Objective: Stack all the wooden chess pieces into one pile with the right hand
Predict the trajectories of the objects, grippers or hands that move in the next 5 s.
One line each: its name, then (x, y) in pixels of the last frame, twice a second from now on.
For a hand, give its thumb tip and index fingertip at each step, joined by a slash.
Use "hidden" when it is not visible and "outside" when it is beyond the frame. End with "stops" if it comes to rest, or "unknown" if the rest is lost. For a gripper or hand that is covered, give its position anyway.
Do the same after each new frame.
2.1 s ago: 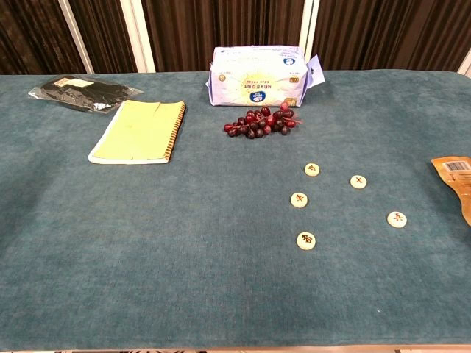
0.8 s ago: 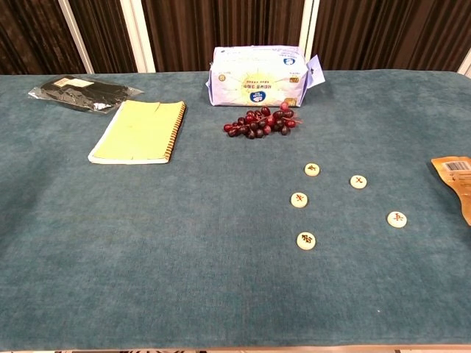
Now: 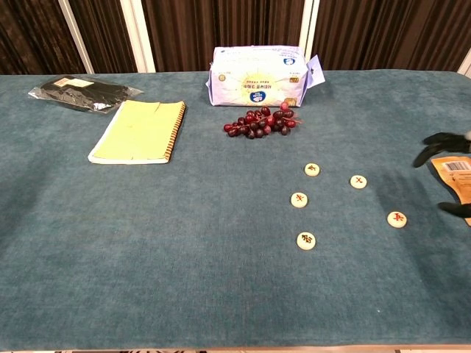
wooden chess piece with red character: (397, 219) (397, 219) (397, 219) (397, 219) (397, 218) (396, 219) (397, 220) (395, 212) (380, 190) (350, 172) (356, 179)
right robot hand: (439, 206)/(415, 165) (392, 219)/(376, 189) (394, 227)/(383, 204) (397, 226)/(388, 207) (398, 226)/(390, 208) (397, 230)/(390, 213) (399, 229)/(393, 214) (397, 221)/(391, 205) (381, 199)/(375, 184) (352, 179)/(345, 166) (358, 186)/(351, 173)

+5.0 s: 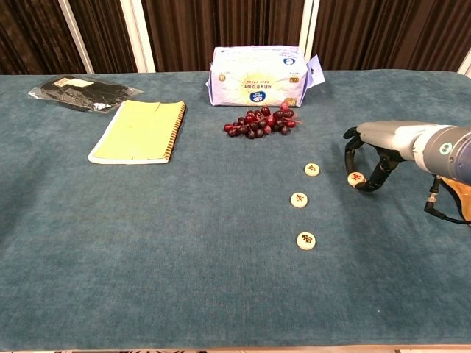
right robot hand: (358, 186)/(351, 174) (360, 184)/(354, 171) (362, 183)/(356, 170) (363, 184)/(357, 171) (362, 184)/(355, 172) (365, 182)/(357, 169) (367, 183)/(360, 171) (369, 184)/(362, 171) (369, 185)/(361, 171) (365, 185)/(358, 172) (361, 184)/(354, 172)

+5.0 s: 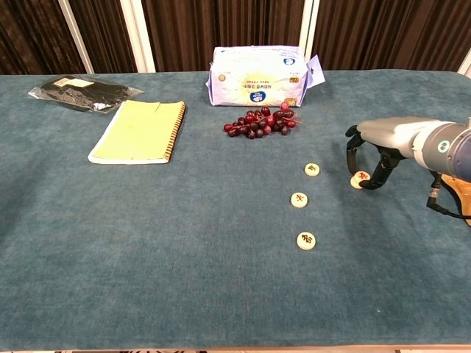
wooden chess piece with black character: (312, 170) (312, 170) (312, 170) (312, 170) (312, 170) (312, 170) (312, 169) (328, 155) (352, 158) (362, 168) (365, 171)
right robot hand: (361, 184)/(353, 172) (336, 176)/(327, 163) (318, 171)/(311, 158) (315, 173)/(309, 162) (316, 176)/(310, 163) (315, 176)/(309, 164) (314, 175)/(309, 163) (331, 162)/(324, 149) (355, 166)/(348, 152) (365, 175)/(358, 161) (368, 178)/(361, 165)

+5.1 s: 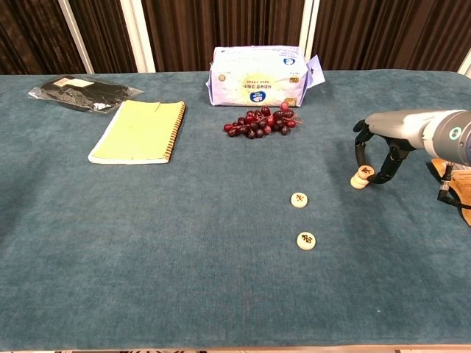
right robot hand: (369, 179)/(362, 165) (369, 180)/(362, 166) (368, 180)/(361, 167) (367, 179)/(358, 166) (358, 170)/(346, 155) (334, 175)/(322, 159) (305, 196)/(294, 178) (305, 206)/(293, 188) (304, 210)/(292, 193) (305, 212)/(297, 196) (306, 210)/(298, 195)

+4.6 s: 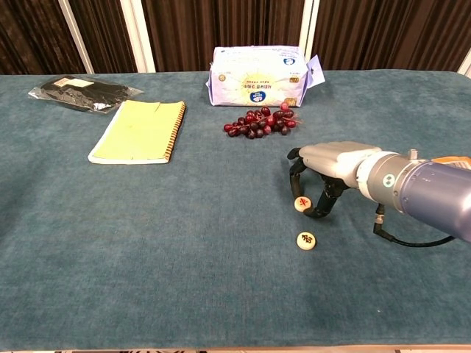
wooden chess piece with red character: (302, 204) (303, 201) (339, 167) (364, 163) (368, 167) (370, 170) (372, 171) (372, 171) (372, 171) (372, 171) hidden
right robot hand: (305, 212)/(298, 197) (306, 210)/(298, 194) (343, 173)/(334, 159) (367, 169)/(359, 155) (371, 173)/(363, 160) (373, 176)/(364, 163) (372, 176)/(363, 163) (370, 176)/(360, 163) (368, 176)/(358, 163) (361, 166)/(346, 149) (345, 216)/(326, 190)

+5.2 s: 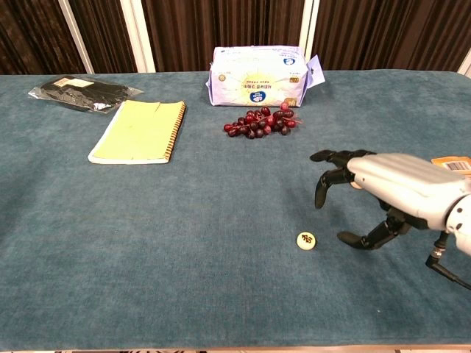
wooden chess piece with black character: (306, 240) (306, 240) (306, 240) (306, 240) (306, 241) (306, 242) (309, 238) (318, 209) (341, 179) (364, 159) (368, 158)
right robot hand: (339, 235)/(319, 206) (325, 249)/(304, 220) (315, 251)/(295, 223) (314, 249)/(298, 227) (312, 252)/(299, 233) (311, 250)/(302, 234) (313, 247)/(304, 230) (323, 218)/(313, 201) (346, 186)/(336, 172) (368, 165)/(360, 152) (372, 163)/(364, 151)

